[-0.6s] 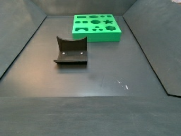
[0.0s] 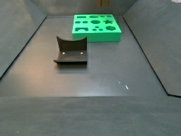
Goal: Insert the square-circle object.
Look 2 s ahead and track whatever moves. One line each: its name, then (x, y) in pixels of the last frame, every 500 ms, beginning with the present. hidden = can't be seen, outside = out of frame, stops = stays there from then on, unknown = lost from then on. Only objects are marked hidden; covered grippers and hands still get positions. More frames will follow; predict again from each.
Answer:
brown square-circle peg: (104, 1) (107, 4) (108, 5) (109, 7) (110, 7)

